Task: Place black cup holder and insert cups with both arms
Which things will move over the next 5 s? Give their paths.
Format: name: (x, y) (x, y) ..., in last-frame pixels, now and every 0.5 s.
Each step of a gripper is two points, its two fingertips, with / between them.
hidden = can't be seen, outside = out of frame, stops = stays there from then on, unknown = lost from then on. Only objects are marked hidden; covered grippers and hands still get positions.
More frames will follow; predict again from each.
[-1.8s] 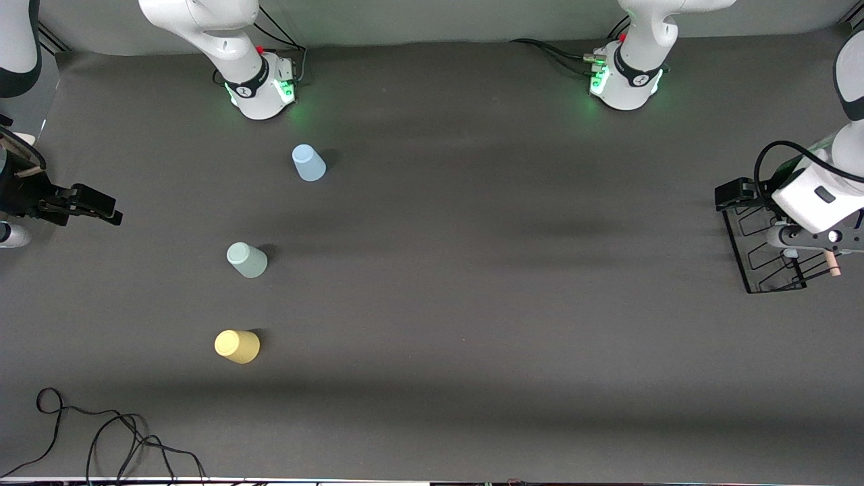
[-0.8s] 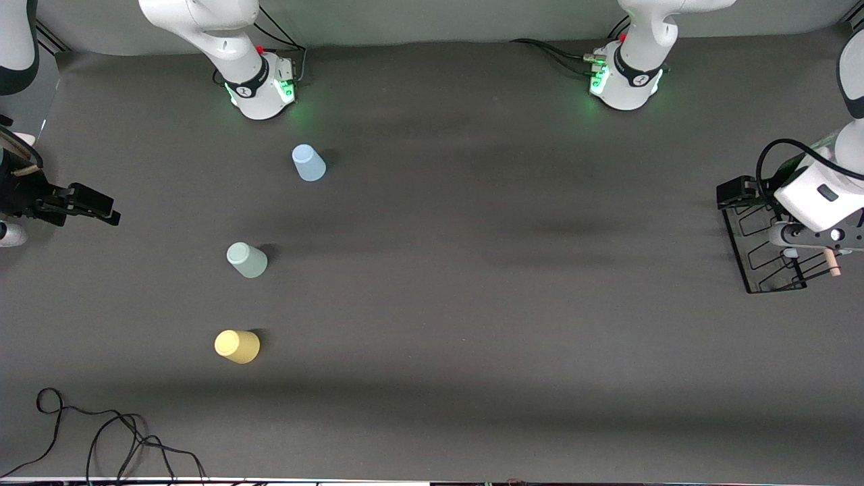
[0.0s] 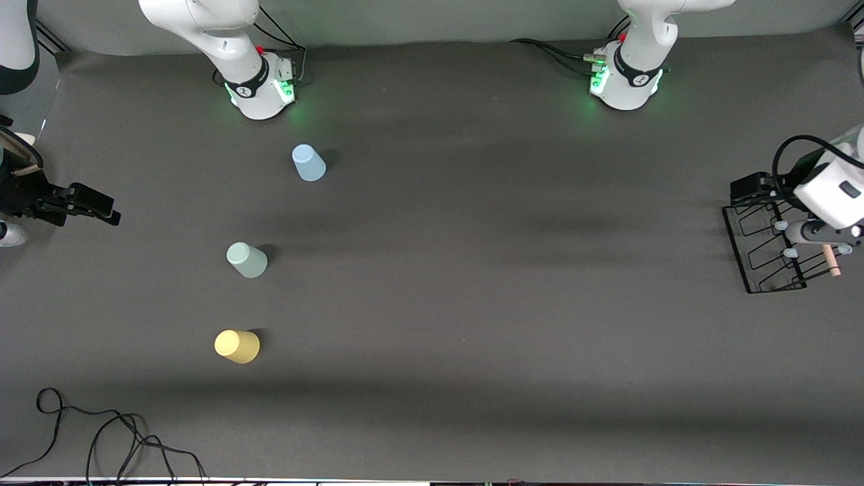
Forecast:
black wire cup holder with wooden handle: (784, 238) (784, 238) (784, 238) (784, 238) (776, 241) (738, 258) (629, 277) (530, 275) (459, 249) (427, 244) (433, 267)
robot's left gripper: (735, 200)/(792, 202) (817, 199)/outside (828, 243)/outside (802, 255)/(844, 257) (810, 256)/(818, 256) (770, 266)/(774, 266) (638, 277)/(642, 277) (515, 251)/(520, 251) (436, 227)/(441, 227) (428, 240)/(432, 240) (427, 251)/(431, 252)
robot's right gripper: (67, 221)/(116, 221) (67, 221)/(117, 221) (68, 221)/(117, 221) (68, 221)/(118, 221) (84, 242)/(132, 242) stops

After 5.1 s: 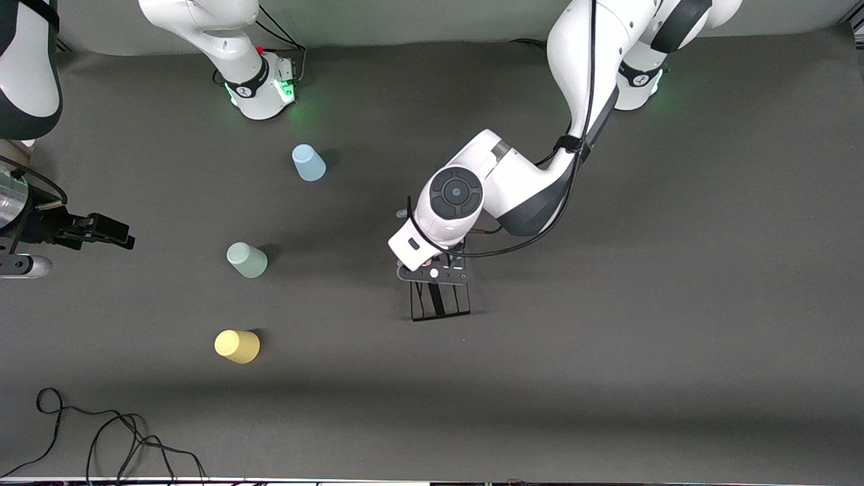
pale green cup: (247, 259) (247, 259) (247, 259) (247, 259) (247, 259) (247, 259) (247, 259) (248, 259) (258, 248) (337, 227) (406, 221)
robot's left gripper: (424, 248)/(429, 248) (411, 246)/(439, 249) (445, 245)/(490, 247) (592, 234)/(648, 237) (726, 232)/(787, 232) (745, 217)/(804, 217) (729, 206)/(786, 208) stops
robot's right gripper: (83, 244)/(130, 244) (83, 244)/(131, 244) (86, 244)/(134, 243) (133, 212)/(179, 207) (175, 229)/(215, 224) (205, 255)/(241, 252) (223, 262)/(257, 258) (230, 261)/(254, 258) (198, 253)/(226, 250) (321, 222)/(351, 225) (385, 212)/(413, 218)

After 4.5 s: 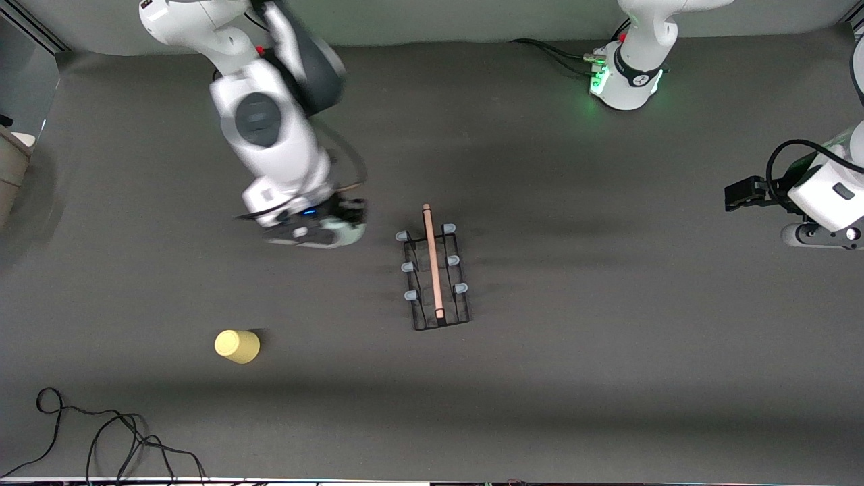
pale green cup: (343, 225) (406, 222) (406, 234) (406, 243) stops
yellow cup: (238, 346) (238, 346) (238, 346) (238, 346) (238, 346) (238, 346) (238, 346) (238, 346) (238, 346) (247, 336) (258, 323)
robot's right gripper: (327, 221)/(356, 224) (385, 213)/(413, 219) (387, 227)/(414, 232) (389, 233)/(415, 239) (381, 237)/(416, 246) (321, 250)/(365, 258) (172, 308)/(217, 304) (193, 338)/(232, 334) (208, 342)/(246, 338) (218, 339)/(242, 336) (213, 335)/(239, 330)

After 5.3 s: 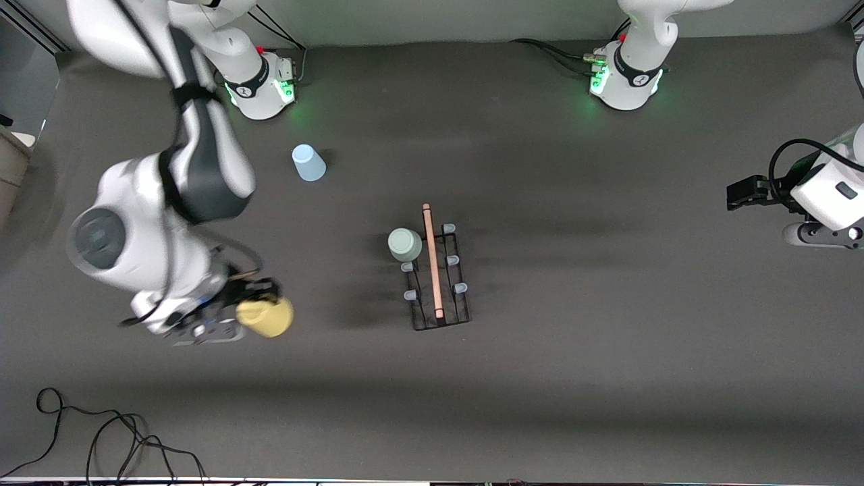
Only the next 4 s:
yellow cup: (265, 316) (359, 284) (393, 283) (406, 291) (410, 298) stops
robot's right gripper: (244, 303)/(273, 300) (351, 260)/(380, 265) (381, 264)/(408, 271) (393, 272)/(419, 279) (396, 282)/(422, 289) (387, 281)/(427, 292) (334, 221)/(383, 229) (182, 211)/(233, 211) (78, 213)/(128, 211)

